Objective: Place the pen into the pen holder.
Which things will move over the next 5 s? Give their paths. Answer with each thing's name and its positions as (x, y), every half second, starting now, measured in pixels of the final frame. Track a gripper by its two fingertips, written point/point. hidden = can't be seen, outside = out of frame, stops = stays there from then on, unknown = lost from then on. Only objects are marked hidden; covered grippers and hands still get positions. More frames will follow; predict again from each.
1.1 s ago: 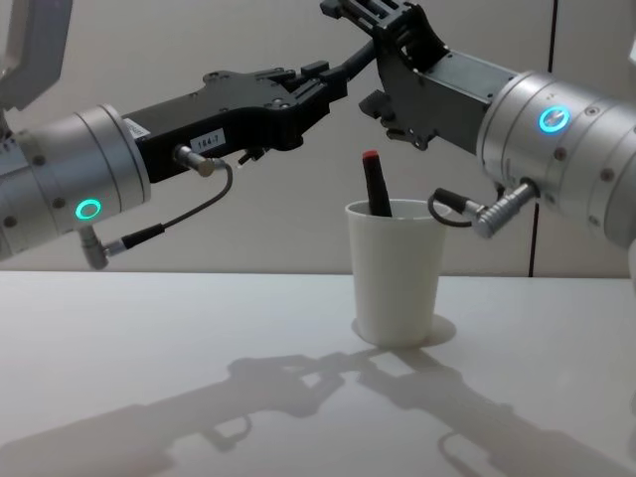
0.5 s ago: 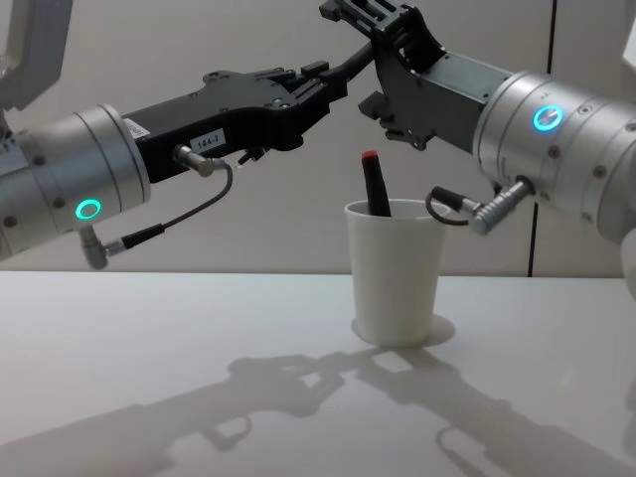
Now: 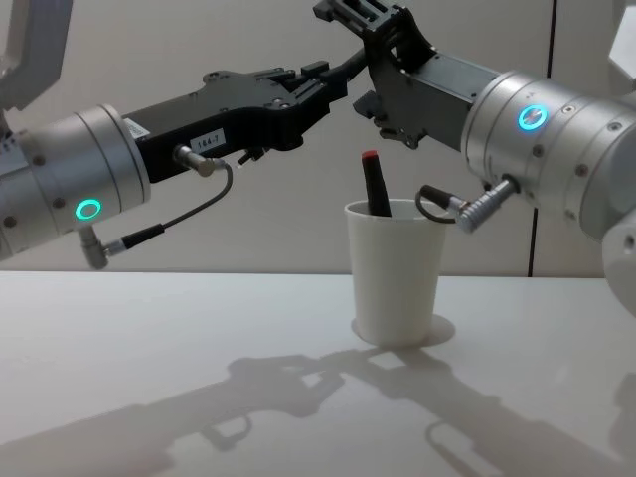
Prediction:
black pen with silver tip: (317, 98) (317, 98) (317, 98) (317, 98) (323, 93) (366, 60) (447, 10) (485, 7) (482, 38) (456, 86) (432, 120)
left gripper: (324, 72)/(341, 81) (324, 72)/(341, 81) (324, 72)/(341, 82) (323, 72)/(342, 82) (318, 70)/(350, 84) (307, 68)/(365, 90) (298, 67)/(372, 92) stops
right gripper: (321, 11)/(360, 105) (320, 24)/(353, 96) (329, 43)/(350, 80) (334, 52)/(348, 73) (338, 49)/(352, 70) (382, 28)/(396, 42) (459, 0)/(473, 0) outside outside outside (427, 86)/(418, 76)

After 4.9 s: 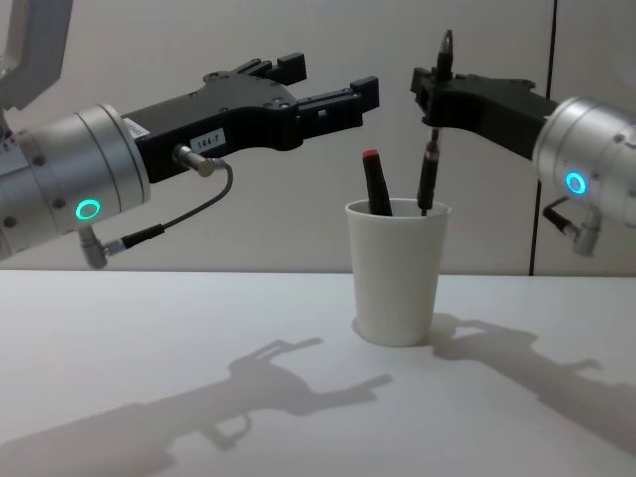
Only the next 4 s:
black pen with silver tip: (435, 124) (420, 103) (407, 143) (406, 189) (405, 234) (403, 252) stops
left gripper: (298, 67)/(372, 92) (298, 67)/(372, 92) (298, 67)/(372, 92) (298, 67)/(372, 92) (298, 67)/(372, 92) (298, 67)/(372, 92) (295, 75)/(368, 100) (278, 106)/(355, 131) (262, 134)/(342, 160)
right gripper: (430, 89)/(421, 81) (414, 71)/(405, 60) (400, 109)/(392, 97) (379, 120)/(401, 107) (358, 130)/(411, 117) (383, 91)/(459, 85) (423, 60)/(510, 60) (456, 107)/(543, 103) (487, 149)/(575, 142)

